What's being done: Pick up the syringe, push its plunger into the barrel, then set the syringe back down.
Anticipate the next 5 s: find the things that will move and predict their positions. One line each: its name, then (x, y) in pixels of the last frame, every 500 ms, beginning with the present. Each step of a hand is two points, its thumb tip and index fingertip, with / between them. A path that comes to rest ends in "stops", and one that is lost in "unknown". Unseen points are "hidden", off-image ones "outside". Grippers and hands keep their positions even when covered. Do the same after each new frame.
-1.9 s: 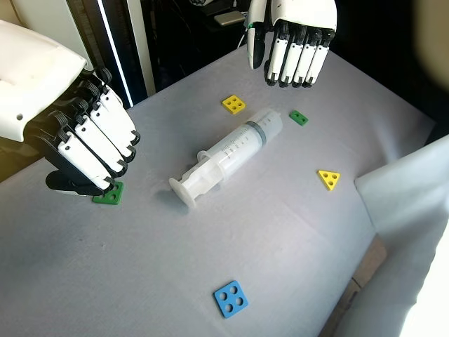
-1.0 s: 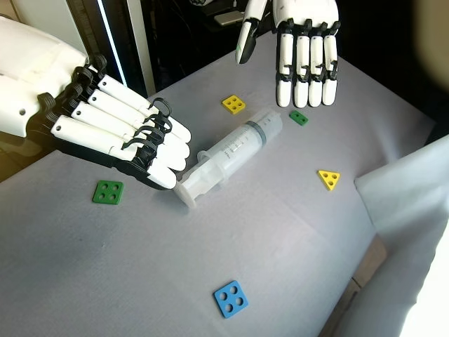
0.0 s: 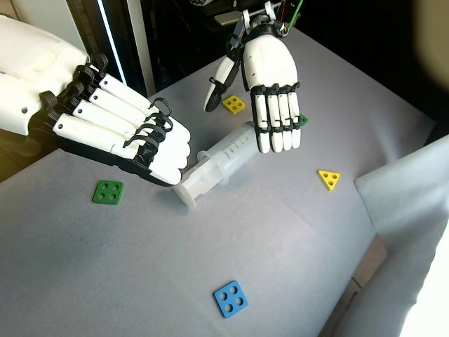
large translucent plastic syringe: (229, 155) (229, 155) (229, 155) (230, 154) (231, 151) (230, 147) (229, 144) (234, 136) (232, 133) (231, 134) (234, 136)
left robot hand: (130, 136)/(187, 137) (131, 131)/(188, 135) (134, 121)/(187, 131) (135, 109)/(188, 130) (134, 75)/(192, 137) (134, 41)/(189, 137) (130, 27)/(180, 147) (124, 18)/(177, 142) (126, 49)/(171, 146) (133, 66)/(169, 148) (144, 82)/(176, 157)
right robot hand: (208, 111)/(265, 152) (209, 129)/(250, 171) (209, 143)/(250, 185) (212, 145)/(246, 185) (217, 143)/(242, 170) (215, 137)/(242, 167) (215, 131)/(243, 164) (224, 117)/(250, 160) (223, 112)/(245, 157) (222, 113)/(243, 157) (226, 114)/(249, 157)

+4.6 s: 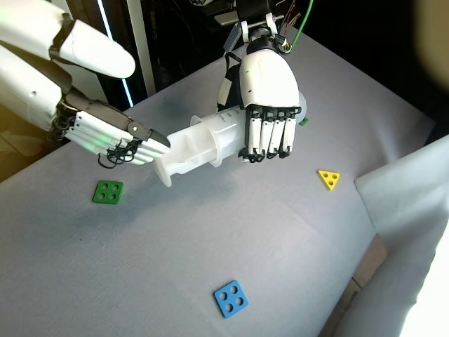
large translucent plastic syringe: (231, 135) (235, 136) (240, 137) (245, 138) (255, 137) (265, 135) (279, 132) (294, 128) (267, 129) (257, 126) (243, 128)
left robot hand: (134, 69)/(169, 148) (147, 85)/(178, 159) (159, 101)/(187, 170) (173, 114)/(198, 179) (195, 111)/(217, 176) (217, 108)/(237, 174) (243, 93)/(260, 158) (269, 75)/(285, 139) (220, 79)/(245, 144) (167, 83)/(197, 148) (135, 65)/(177, 143)
right robot hand: (222, 113)/(243, 157) (227, 115)/(251, 157) (232, 117)/(258, 157) (237, 118)/(265, 157) (243, 119)/(273, 157) (249, 121)/(281, 157) (257, 119)/(291, 154) (265, 116)/(302, 151) (244, 114)/(272, 154) (234, 112)/(258, 155) (226, 114)/(239, 157)

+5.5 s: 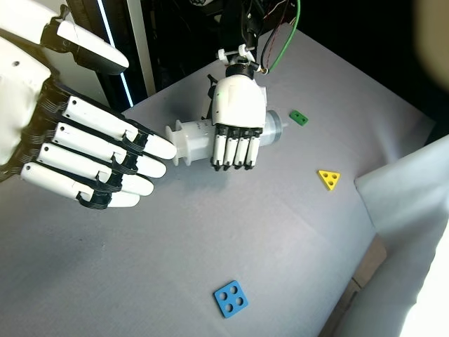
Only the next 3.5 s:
large translucent plastic syringe: (225, 137) (223, 147) (220, 157) (218, 166) stops
left robot hand: (127, 67)/(175, 152) (123, 77)/(174, 152) (119, 87)/(172, 152) (122, 93)/(174, 141) (141, 81)/(197, 87) (138, 67)/(234, 55) (165, 123)/(207, 80) (140, 128)/(179, 116)
right robot hand: (208, 123)/(216, 166) (198, 127)/(213, 173) (187, 131)/(211, 179) (179, 129)/(209, 185) (188, 95)/(209, 169) (213, 47)/(204, 100) (250, 40)/(225, 51) (291, 46)/(239, 27)

